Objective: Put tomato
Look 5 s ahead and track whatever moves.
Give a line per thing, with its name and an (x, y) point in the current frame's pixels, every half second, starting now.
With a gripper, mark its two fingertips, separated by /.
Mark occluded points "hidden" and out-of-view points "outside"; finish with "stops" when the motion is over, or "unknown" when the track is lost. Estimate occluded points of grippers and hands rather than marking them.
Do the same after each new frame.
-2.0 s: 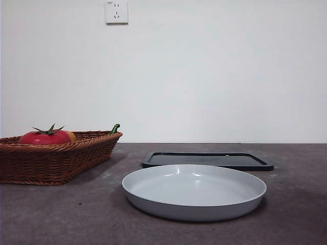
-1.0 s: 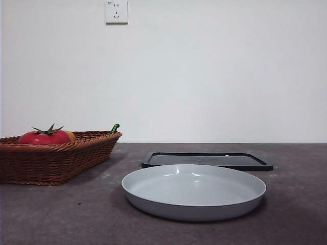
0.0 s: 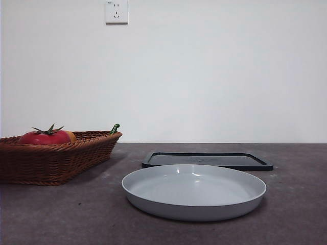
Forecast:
red tomato: (45, 150) (45, 150) (45, 150) (45, 150) (45, 149) (47, 138) (82, 111) (164, 106) (192, 166) (197, 169) (198, 167)
left gripper: outside outside outside (15, 71)/(46, 57) (39, 123)/(71, 119) (36, 129)/(73, 130) (70, 99)/(105, 100) (152, 95)/(187, 88) (180, 151)/(217, 151) (173, 145)/(214, 139) (130, 85)/(162, 67)

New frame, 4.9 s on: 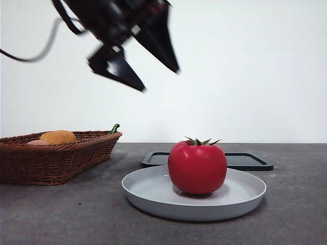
red tomato: (197, 167) (200, 167) (200, 168) (200, 168) (200, 168) (200, 168) (201, 157) (200, 128) (201, 124) (204, 144) (204, 147)
left gripper: (144, 90)/(178, 72) (26, 44)/(52, 30) outside outside outside outside outside outside outside outside outside
right gripper: outside (301, 0)/(320, 19) (276, 0)/(299, 31) (229, 35)/(259, 64) (185, 116)/(220, 127) (172, 154)/(213, 150) (177, 158)/(219, 148) (180, 128)/(216, 122) (185, 125)/(215, 120) (187, 145)/(218, 141) (187, 143)/(219, 140)

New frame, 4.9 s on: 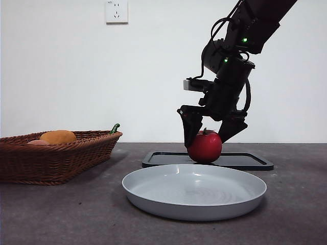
right gripper: (186, 148)/(219, 144) (190, 127)/(220, 127) outside outside outside outside outside outside outside outside outside

